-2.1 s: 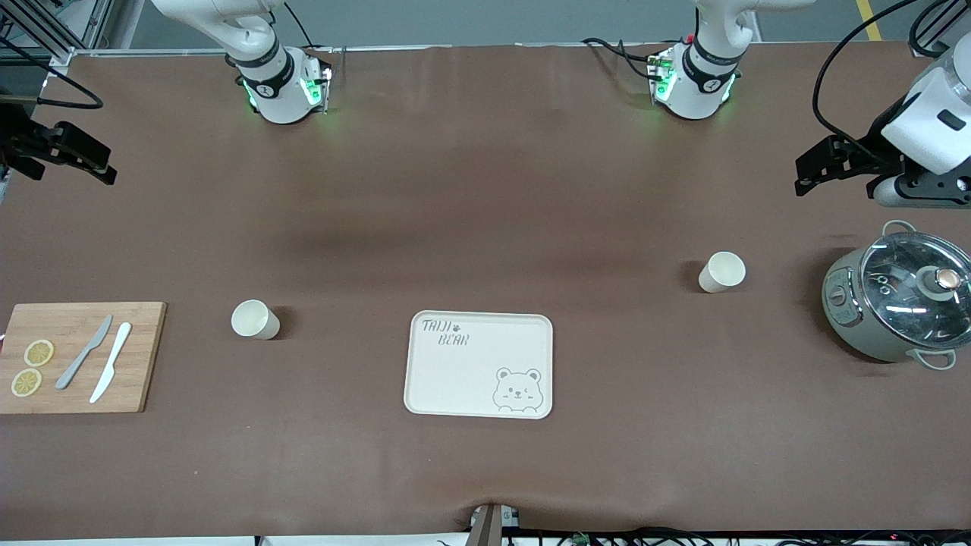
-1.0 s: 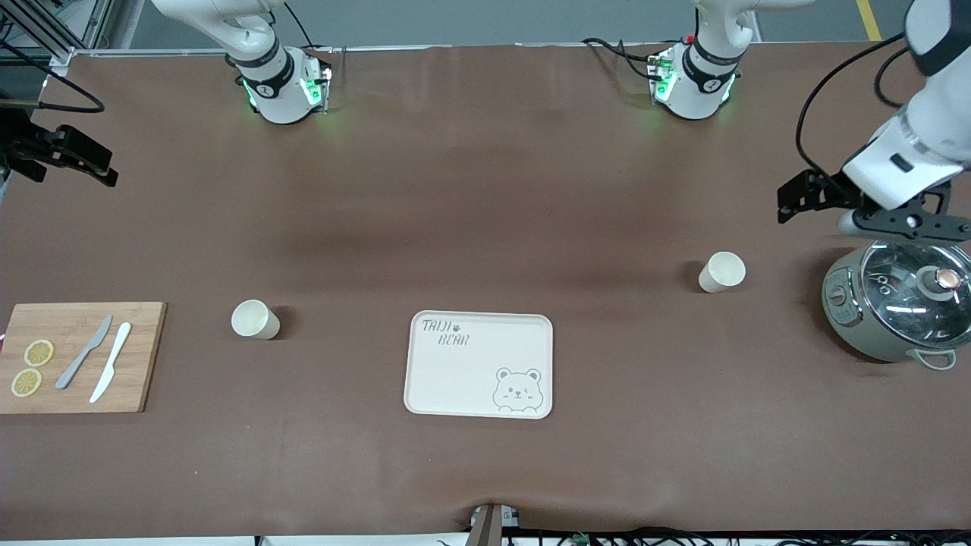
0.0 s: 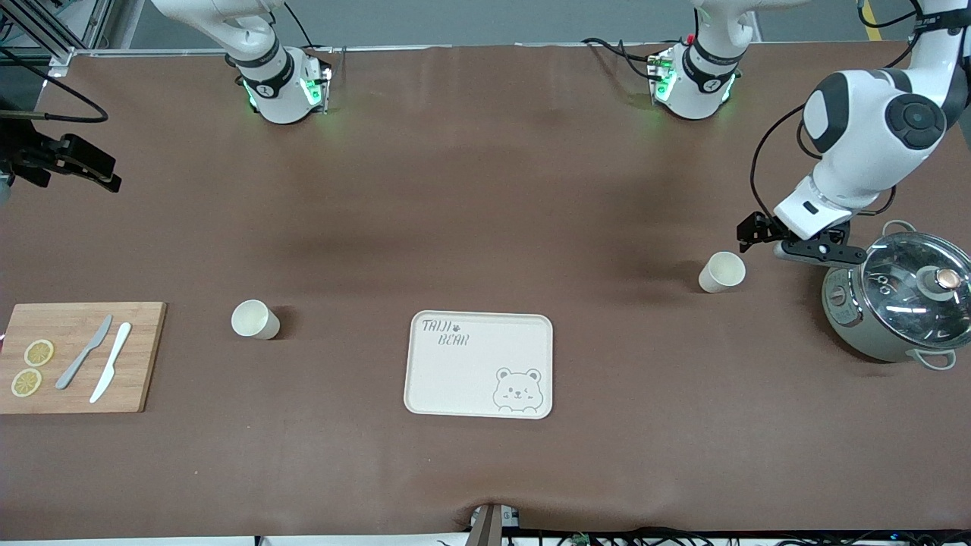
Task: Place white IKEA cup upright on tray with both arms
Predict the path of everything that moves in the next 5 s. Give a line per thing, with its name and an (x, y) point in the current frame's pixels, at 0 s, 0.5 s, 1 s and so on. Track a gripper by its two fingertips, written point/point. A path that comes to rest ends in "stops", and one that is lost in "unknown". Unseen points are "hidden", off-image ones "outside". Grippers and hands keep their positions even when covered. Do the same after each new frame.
white cup: (722, 273) (722, 273) (722, 273) (722, 273) (722, 273) (722, 273) (724, 274) (724, 280) (699, 295) (652, 313) (606, 328)
robot's left gripper: (743, 250)/(790, 257) (727, 259)/(771, 265) (721, 270)/(763, 276) (730, 274)/(772, 281) (725, 279)/(766, 286) (724, 278)/(764, 284) (728, 278)/(751, 282) (737, 283)/(739, 284) (717, 300)/(718, 300) (666, 320)/(668, 320) (609, 332)/(611, 332)

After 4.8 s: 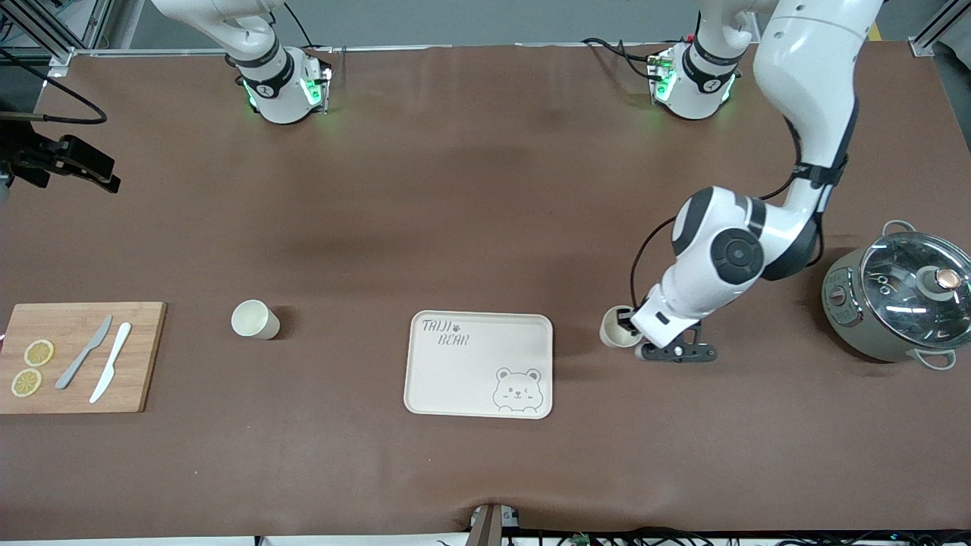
white cup: (621, 326) (586, 330) (551, 334) (528, 337) (523, 341) stops
robot's left gripper: (635, 331)/(637, 331) (577, 328)/(579, 328) (554, 334)/(556, 334) (543, 339)/(545, 339) (536, 345)/(538, 345) (534, 350)/(536, 350) (532, 349)/(535, 349) (518, 351)/(550, 349) (518, 349)/(556, 346) (551, 336)/(598, 333) (627, 335)/(678, 338)
robot's right gripper: (50, 181)/(115, 186) (49, 181)/(114, 186) (49, 181)/(114, 186) (50, 182)/(114, 186) (50, 182)/(115, 187) (50, 182)/(115, 187) (50, 183)/(115, 188) (49, 183)/(114, 188) (55, 198)/(118, 205) (74, 234)/(131, 242) (114, 291)/(162, 300)

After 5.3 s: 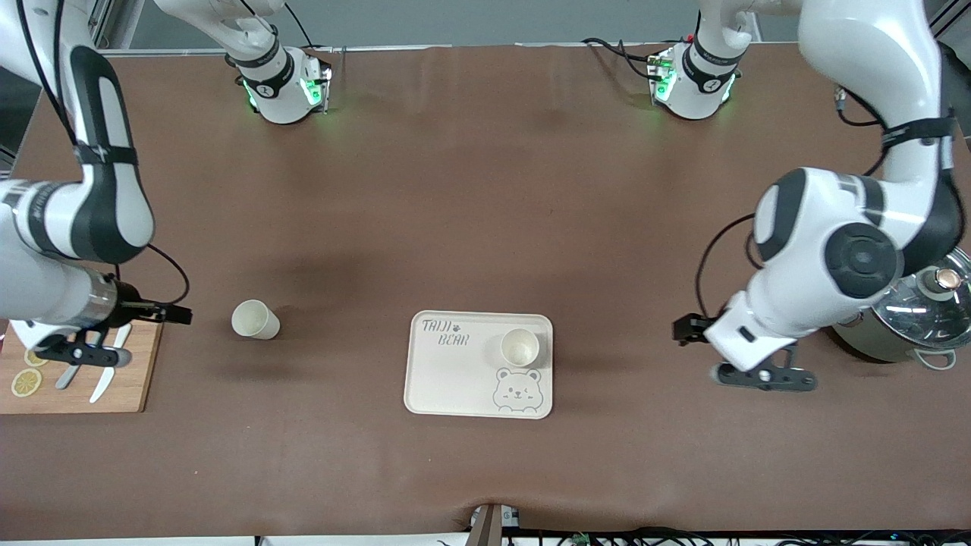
white cup: (255, 320) (255, 320) (255, 320) (266, 323) (293, 329) (319, 336) (394, 336) (432, 341) stops
robot's left gripper: (685, 341)/(739, 346) (750, 339)/(806, 343) (786, 275)/(850, 278) (799, 218)/(865, 221) (792, 189)/(857, 192) (788, 187)/(852, 191) (776, 199)/(837, 203) stops
robot's right gripper: (143, 314)/(188, 319) (179, 325)/(221, 327) (206, 319)/(240, 321) (232, 321)/(236, 321) (234, 327)/(236, 327) (292, 333)/(294, 333) (388, 333)/(389, 333) (421, 339)/(422, 339) (403, 329)/(430, 339) (366, 323)/(408, 341) (258, 300)/(304, 320)

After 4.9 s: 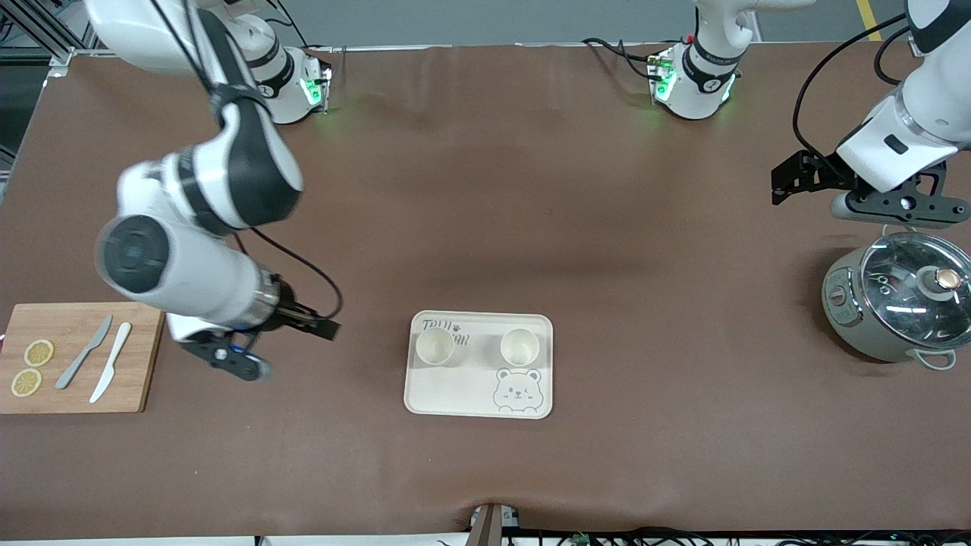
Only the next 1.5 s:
robot's right gripper: (287, 309)/(332, 329) (188, 277)/(238, 292) (80, 235)/(132, 248) (48, 186)/(106, 195)

